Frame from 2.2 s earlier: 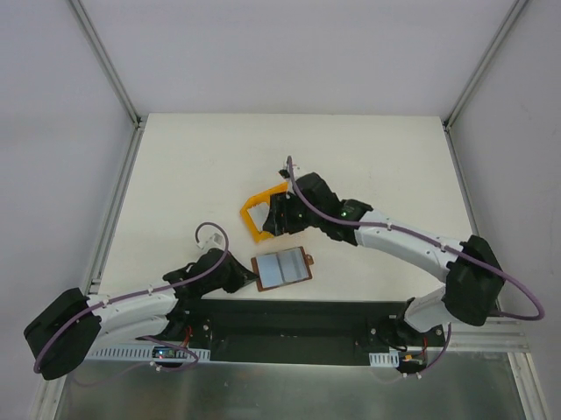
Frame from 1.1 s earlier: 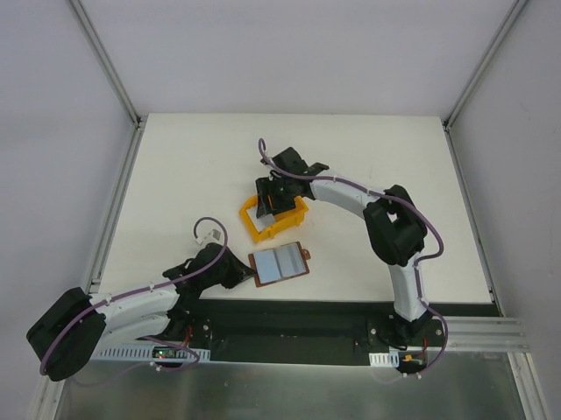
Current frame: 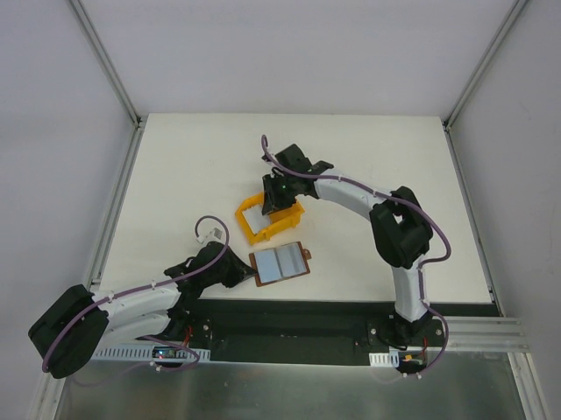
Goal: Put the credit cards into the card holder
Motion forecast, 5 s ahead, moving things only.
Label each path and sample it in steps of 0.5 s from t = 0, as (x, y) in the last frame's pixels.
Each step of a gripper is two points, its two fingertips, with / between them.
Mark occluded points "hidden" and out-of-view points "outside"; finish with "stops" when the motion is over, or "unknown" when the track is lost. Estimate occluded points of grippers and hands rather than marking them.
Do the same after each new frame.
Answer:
light grey credit card: (264, 215) (264, 215) (264, 215) (264, 215) (264, 215) (268, 218) (276, 238) (285, 258) (288, 268) stops
robot's right gripper: (264, 212)/(267, 212) (267, 209)/(270, 208) (257, 210)/(273, 207) (257, 218)/(270, 216) (260, 215)/(266, 214) (267, 209)/(267, 209) (282, 200)/(282, 200) (292, 253)/(292, 253) (292, 267)/(292, 267) (292, 268)/(292, 268) (287, 270)/(287, 270)

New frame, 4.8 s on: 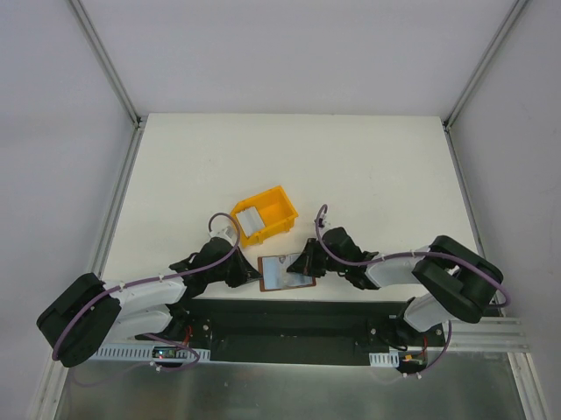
light grey credit card: (288, 270) (285, 271) (282, 271) (280, 271) (277, 272) (275, 273) (272, 274) stops
robot's right gripper: (288, 270)/(288, 270) (281, 272)/(281, 272) (283, 270)/(290, 271) (275, 272)/(281, 272) (279, 273)/(287, 273) (285, 272)/(294, 271) (279, 270)/(289, 268) (271, 275)/(283, 271) (262, 280)/(277, 275) (259, 279)/(276, 273) (267, 277)/(277, 273)

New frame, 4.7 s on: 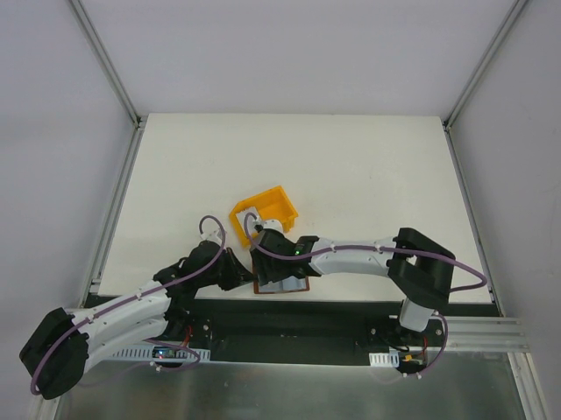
brown leather card holder: (281, 275) (281, 275) (281, 273) (281, 272) (286, 272) (296, 271) (299, 271) (301, 272) (296, 272) stops
robot's left gripper: (256, 277)/(256, 277) (256, 276)/(256, 276) (256, 274)/(256, 274) (258, 270)/(258, 270) (260, 269)/(260, 269) (282, 266)/(282, 266) (302, 275)/(309, 274) (300, 280)/(300, 280) (291, 278)/(303, 277) (279, 279)/(293, 277) (284, 279)/(286, 279)
robot's right gripper: (260, 278)/(276, 273) (270, 276)/(280, 272) (290, 269)/(300, 266) (297, 268)/(311, 264) (308, 267)/(308, 267) (316, 269)/(316, 269) (318, 269)/(318, 269) (317, 268)/(317, 268) (303, 269)/(303, 269) (299, 271)/(299, 271) (296, 271)/(299, 271)

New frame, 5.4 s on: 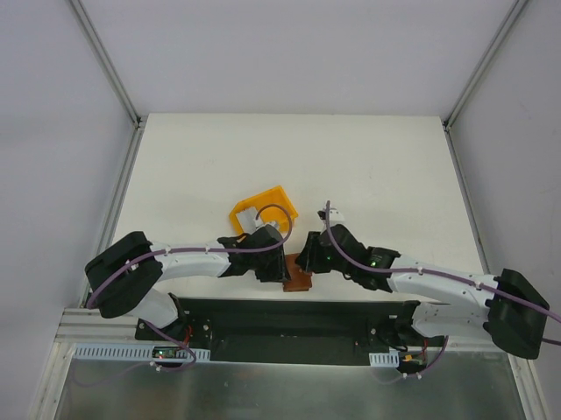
robot's right gripper: (297, 260)/(303, 260) (311, 268)/(314, 268) (306, 271)/(309, 271) (304, 269)/(307, 269) (303, 267)/(306, 267) (302, 267)/(303, 267) stops

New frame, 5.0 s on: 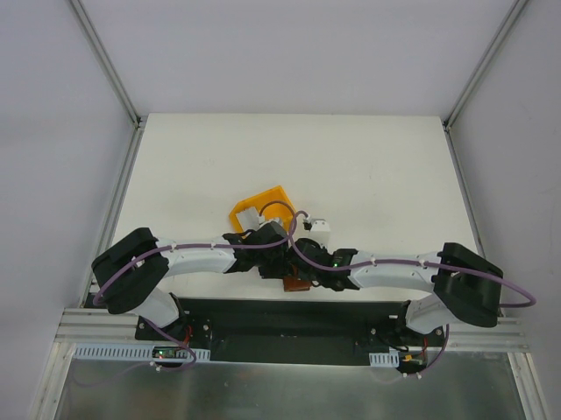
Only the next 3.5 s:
robot's left gripper: (283, 276)/(292, 275) (283, 276)/(292, 275) (284, 276)/(291, 275) (284, 276)/(291, 275) (280, 275)/(287, 274) (261, 269)/(280, 266) (228, 259)/(254, 251) (182, 246)/(206, 229)
robot's right gripper: (302, 271)/(302, 271) (300, 270)/(300, 270) (300, 270)/(301, 270) (300, 271)/(301, 271) (297, 271)/(298, 271) (300, 267)/(309, 266) (314, 245)/(336, 245) (355, 235)/(381, 243)

